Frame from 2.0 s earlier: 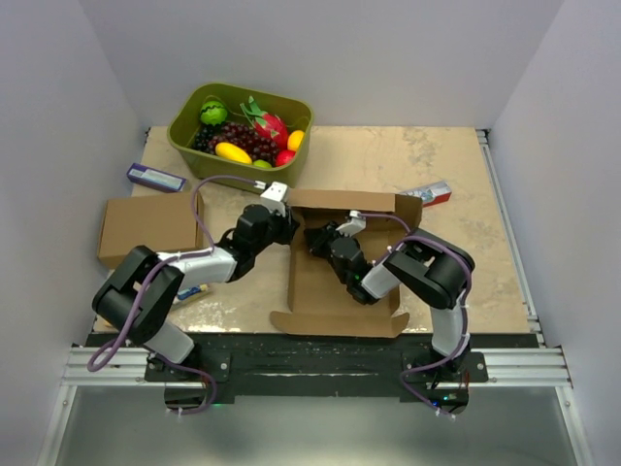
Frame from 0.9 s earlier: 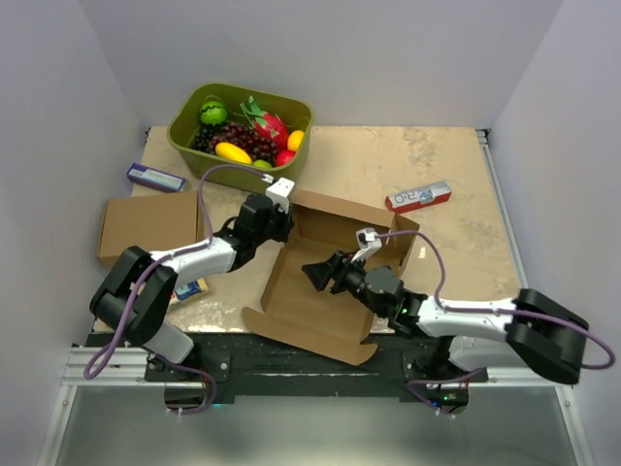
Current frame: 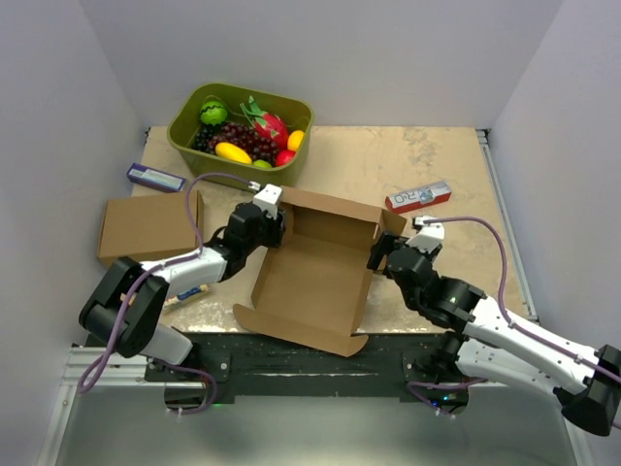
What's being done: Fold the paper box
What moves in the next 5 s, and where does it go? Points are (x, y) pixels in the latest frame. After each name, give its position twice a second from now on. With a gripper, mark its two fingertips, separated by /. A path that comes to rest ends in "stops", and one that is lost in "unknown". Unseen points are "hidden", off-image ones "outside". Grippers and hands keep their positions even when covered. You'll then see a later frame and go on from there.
open brown cardboard box: (319, 267) (319, 267) (319, 268) (318, 270) (317, 271) (314, 272) (312, 274) (310, 274) (304, 279) stops
robot's left gripper: (271, 222)/(284, 227) (278, 215)/(291, 221) (280, 212)/(292, 218) (286, 213)/(291, 216) (287, 214)/(290, 216) (285, 213)/(288, 214) (285, 212)/(287, 213) (280, 210)/(282, 211) (265, 215)/(287, 223) (251, 211)/(276, 217) (263, 191)/(288, 196)
robot's right gripper: (374, 246)/(405, 252) (378, 248)/(409, 254) (363, 221)/(397, 216) (326, 215)/(353, 197) (322, 218)/(345, 199) (321, 225)/(339, 209) (337, 211)/(339, 210) (335, 212)/(336, 211) (333, 221)/(341, 213) (325, 235)/(349, 216) (338, 233)/(373, 225)

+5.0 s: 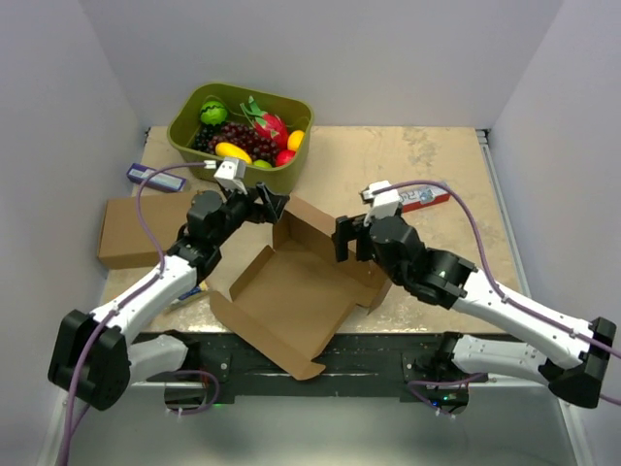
open brown cardboard box: (301, 282) (301, 282) (301, 282) (301, 282) (301, 281) (302, 275) (310, 259) stops
robot's left gripper: (262, 190)/(287, 196) (269, 192)/(291, 197) (274, 196)/(287, 199) (276, 198)/(286, 200) (270, 200)/(279, 202) (249, 201)/(270, 201) (231, 172)/(255, 173) (247, 192)/(265, 192) (255, 189)/(266, 188) (258, 188)/(264, 187) (264, 185)/(267, 186)
robot's right gripper: (335, 234)/(370, 224) (356, 243)/(387, 247) (349, 252)/(376, 262) (345, 246)/(368, 258) (344, 240)/(363, 251) (344, 222)/(354, 228) (348, 197)/(353, 200) (350, 194)/(353, 196) (352, 197)/(355, 199) (352, 197)/(356, 199) (354, 199)/(361, 203)

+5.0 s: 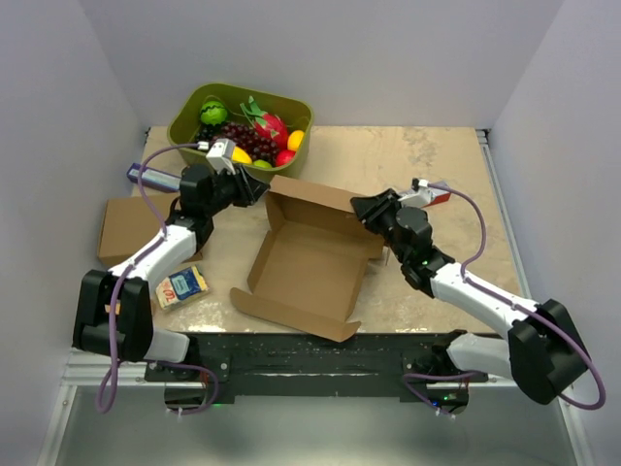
open brown cardboard box: (311, 254) (311, 255) (310, 256) (309, 255) (303, 252) (304, 252) (305, 249) (305, 248) (307, 246) (313, 241) (313, 241)
robot's left gripper: (263, 185)/(267, 186) (268, 186)/(268, 186) (268, 189)/(268, 189) (264, 193)/(265, 193) (248, 200)/(253, 200) (237, 197)/(254, 197) (244, 191)/(261, 191) (249, 185)/(260, 184) stops
robot's right gripper: (354, 198)/(361, 202) (354, 200)/(366, 207) (355, 202)/(366, 208) (358, 203)/(364, 207) (341, 195)/(353, 201) (346, 192)/(369, 198) (332, 225)/(355, 224) (333, 224)/(349, 223) (354, 219)/(372, 219) (355, 222)/(375, 223) (356, 214)/(380, 216)

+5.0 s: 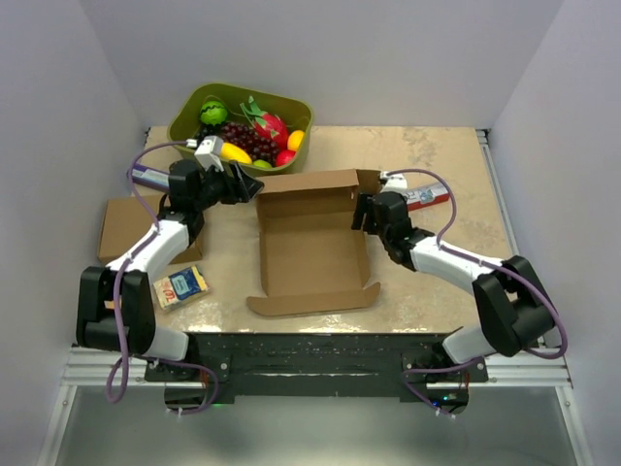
open brown cardboard box: (313, 241) (313, 241) (313, 241) (305, 248) (288, 256) (266, 263) (264, 268) (287, 257) (305, 247) (294, 247) (286, 249)
robot's left gripper: (245, 183)/(262, 183) (232, 178)/(255, 184) (233, 195)/(258, 199) (243, 208)/(265, 212) (240, 202)/(253, 205) (225, 201)/(239, 203) (219, 203)/(240, 206) (228, 215)/(250, 217) (234, 216)/(257, 219) (294, 247)/(312, 256) (298, 271)/(315, 280)
robot's right gripper: (357, 213)/(381, 215) (376, 206)/(402, 210) (373, 194)/(385, 193) (374, 196)/(375, 196) (369, 216)/(370, 216) (355, 234)/(355, 233) (353, 232)/(353, 232) (356, 218)/(356, 218) (376, 203)/(376, 203) (372, 209)/(372, 209) (369, 215)/(369, 215)

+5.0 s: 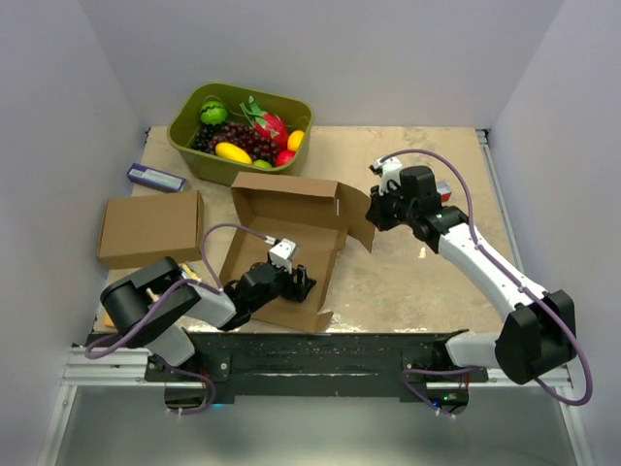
robot's right gripper: (369, 215)/(369, 215) (365, 208)/(366, 208) (370, 202)/(378, 196) (374, 196)/(386, 188) (369, 186)/(381, 180) (341, 224)/(350, 219) (336, 235)/(343, 235) (335, 220)/(339, 220) (317, 218)/(318, 218) (317, 226)/(320, 226) (355, 209)/(370, 208)

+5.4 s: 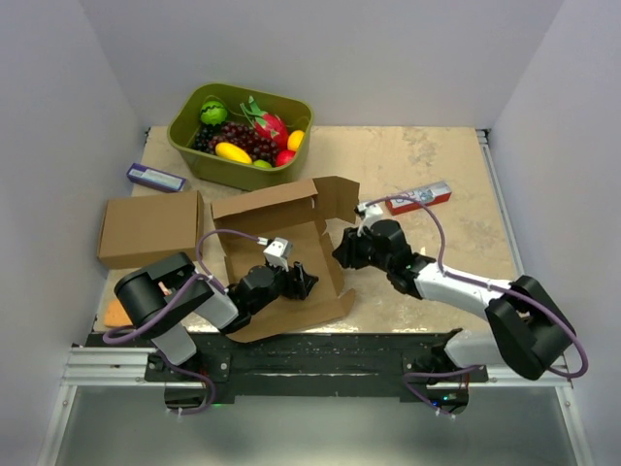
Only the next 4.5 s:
robot's left gripper: (301, 271)/(317, 277) (301, 271)/(317, 277) (300, 271)/(317, 278) (297, 271)/(314, 277) (296, 274)/(312, 280) (297, 278)/(315, 286) (304, 279)/(322, 294) (308, 283)/(321, 292) (309, 284)/(316, 289) (308, 284)/(315, 288)
robot's right gripper: (334, 252)/(344, 249) (345, 260)/(348, 259) (327, 277)/(329, 276) (315, 290)/(318, 289) (324, 277)/(334, 276) (334, 273)/(351, 273) (337, 266)/(356, 265) (340, 267)/(358, 265) (342, 246)/(363, 243) (362, 238)/(389, 235)

